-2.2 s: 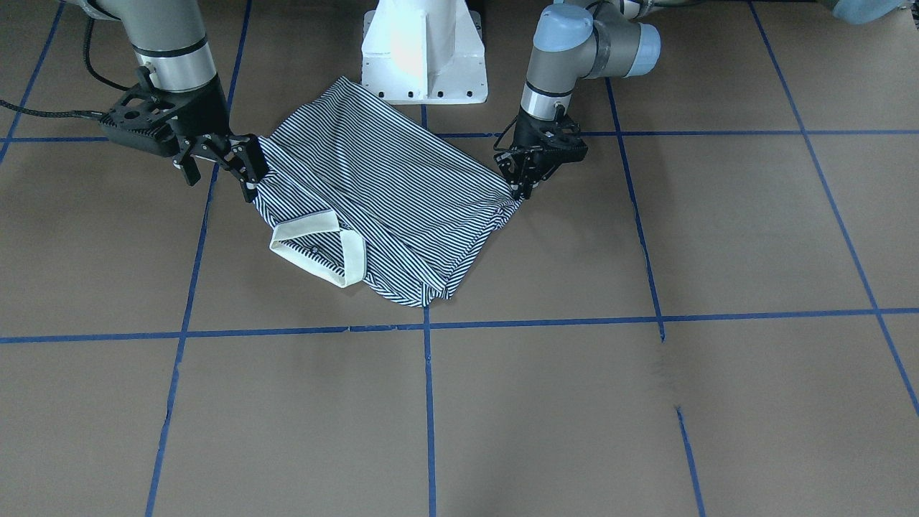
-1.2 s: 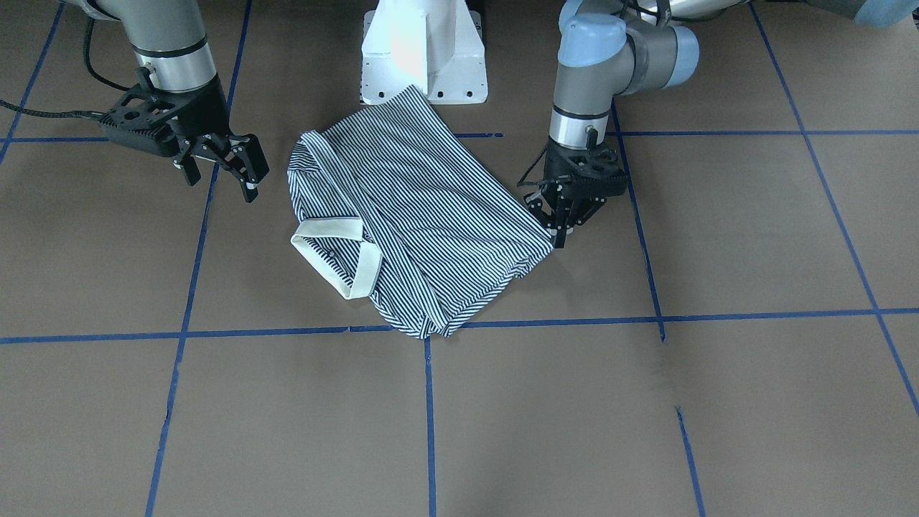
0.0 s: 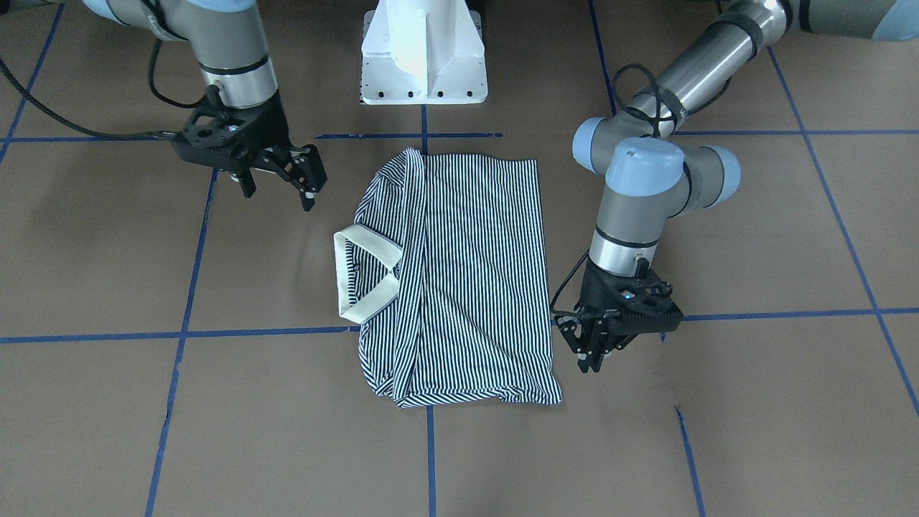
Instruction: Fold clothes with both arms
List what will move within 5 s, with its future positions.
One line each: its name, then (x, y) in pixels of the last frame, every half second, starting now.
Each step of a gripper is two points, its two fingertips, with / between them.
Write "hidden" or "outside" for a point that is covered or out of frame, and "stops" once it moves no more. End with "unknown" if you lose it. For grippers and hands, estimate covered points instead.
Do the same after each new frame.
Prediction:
robot's left gripper: (592, 375)/(581, 375) (614, 321)/(604, 320) (610, 313)/(600, 312) stops
robot's right gripper: (307, 207)/(254, 195) (391, 195)/(338, 190) (432, 178)/(384, 177) (436, 178)/(391, 177) (416, 176)/(371, 176) (370, 184)/(323, 185) (393, 189)/(345, 193) (435, 202)/(389, 205) (427, 206)/(382, 208) (405, 213)/(359, 215) (361, 222)/(312, 226)

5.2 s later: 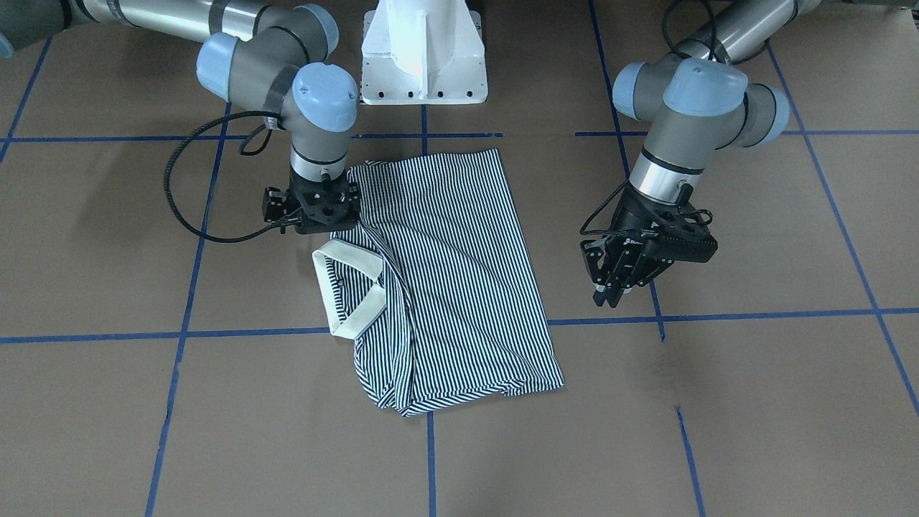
robot's right gripper: (338, 225)/(288, 230) (343, 226)/(292, 233) (415, 258)/(364, 262) (416, 270)/(367, 274) (384, 284)/(333, 290) (334, 297)/(281, 307) (357, 254)/(303, 252) (384, 203)/(345, 188) (366, 199)/(337, 184) (365, 192)/(342, 180) (359, 189)/(348, 184)

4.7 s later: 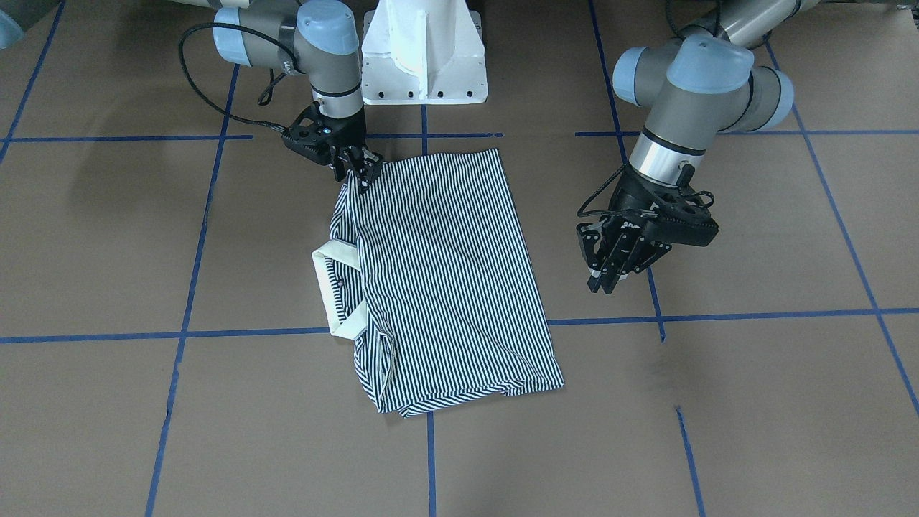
striped shirt with white collar: (437, 281) (437, 281) (436, 274) (435, 267) (434, 260) (434, 260) (434, 260) (434, 260) (432, 262) (428, 265) (425, 269)
robot's left gripper: (604, 294)/(591, 292) (606, 293)/(593, 292) (598, 278)/(584, 277) (531, 192)/(516, 192) (519, 156)/(504, 158) (516, 149)/(502, 152) (513, 147)/(499, 150) (505, 148)/(504, 148) (496, 122)/(496, 122) (498, 126)/(498, 126) (522, 201)/(521, 201)
robot's right gripper: (365, 191)/(342, 179) (356, 187)/(352, 186) (362, 177)/(361, 177) (368, 147)/(367, 146) (368, 144)/(367, 144) (368, 144)/(367, 144) (368, 144)/(367, 144) (367, 144)/(366, 144) (366, 127)/(365, 127) (351, 144)/(350, 144) (348, 226)/(347, 226)

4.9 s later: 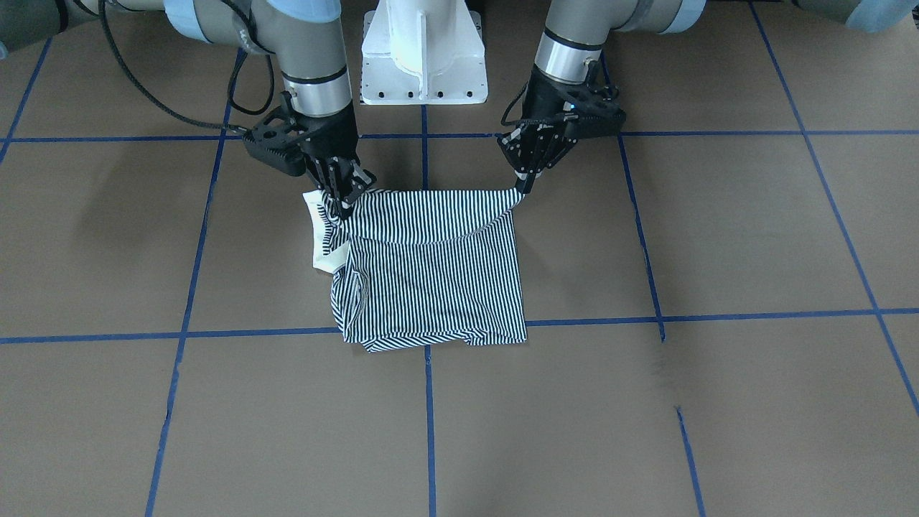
striped shirt with white collar: (425, 267) (427, 279) (429, 291) (426, 296) (423, 302) (423, 312) (423, 322) stops
robot's left gripper: (520, 193)/(520, 193) (521, 249)/(520, 249) (537, 323)/(535, 323) (548, 344)/(531, 346) (502, 290)/(501, 290) (458, 311)/(457, 311) (458, 382)/(458, 382) (475, 402)/(475, 402) (541, 366)/(541, 366) (559, 349)/(559, 349) (578, 344)/(578, 344)
robot's right gripper: (347, 216)/(345, 215) (363, 292)/(362, 291) (365, 344)/(364, 343) (363, 387)/(343, 374) (358, 376)/(313, 350) (343, 359)/(299, 334) (321, 350)/(278, 327) (342, 337)/(299, 317) (391, 334)/(359, 319) (393, 353)/(393, 353) (351, 404)/(351, 404)

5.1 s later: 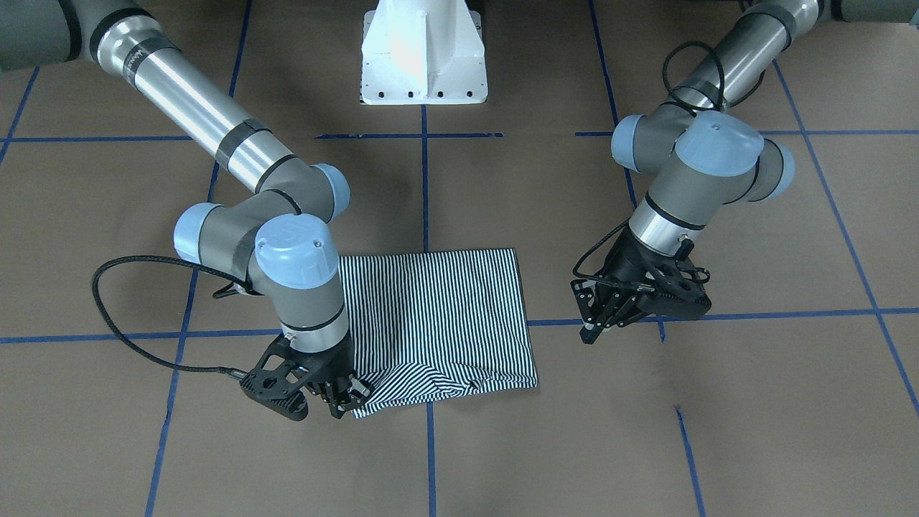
robot's left gripper: (584, 343)/(584, 343) (674, 342)/(674, 342) (851, 336)/(851, 335) outside outside outside outside outside stops
robot's right gripper: (343, 411)/(343, 411) (223, 430)/(223, 430) outside outside outside outside outside outside outside outside outside

